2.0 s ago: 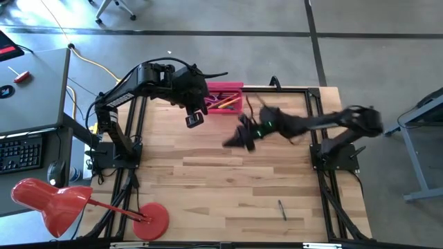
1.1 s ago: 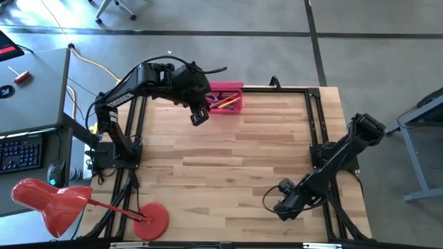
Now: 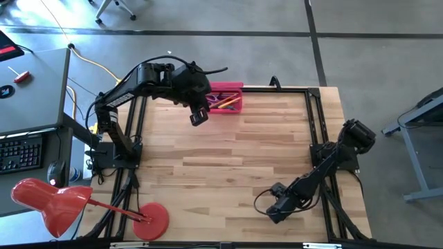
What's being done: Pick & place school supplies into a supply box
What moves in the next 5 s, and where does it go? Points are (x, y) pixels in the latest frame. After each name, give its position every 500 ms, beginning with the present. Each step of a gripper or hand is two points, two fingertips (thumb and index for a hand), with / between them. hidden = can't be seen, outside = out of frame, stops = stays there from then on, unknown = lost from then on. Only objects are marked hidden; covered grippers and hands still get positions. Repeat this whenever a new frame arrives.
robot's left gripper: (207, 101)/(208, 104) (206, 97)/(207, 101) (193, 77)/(195, 80) (193, 74)/(195, 78) (194, 76)/(196, 80) (193, 78)/(195, 82) (191, 79)/(193, 83) (192, 80)/(194, 84) (191, 81)/(193, 85) stops
robot's right gripper: (280, 211)/(281, 210) (262, 184)/(262, 184) (235, 111)/(235, 111) (233, 99)/(233, 99) (237, 98)/(238, 98) (224, 107)/(225, 106) (242, 69)/(243, 68) (222, 78)/(222, 78) (228, 99)/(228, 99) (228, 110)/(228, 110) (229, 113)/(229, 113)

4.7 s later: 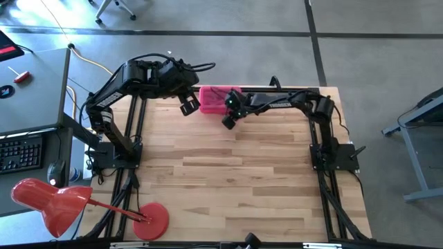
robot's left gripper: (192, 84)/(194, 88) (192, 84)/(194, 87) (185, 86)/(187, 90) (170, 106)/(171, 109) (189, 131)/(189, 135) (185, 133)/(185, 136) (177, 137)/(177, 140) stops
robot's right gripper: (230, 113)/(230, 113) (227, 117)/(227, 117) (250, 124)/(250, 124) (274, 144)/(274, 144) (282, 156)/(282, 156) stops

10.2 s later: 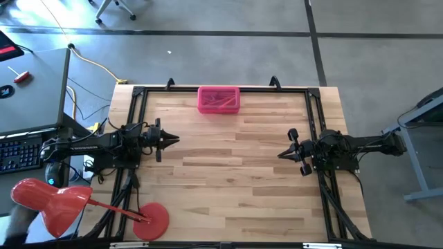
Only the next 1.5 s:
black-gloved human hand: (21, 197)/(32, 187) (37, 179)/(47, 172) (46, 168)/(56, 164) (46, 168)/(56, 164)

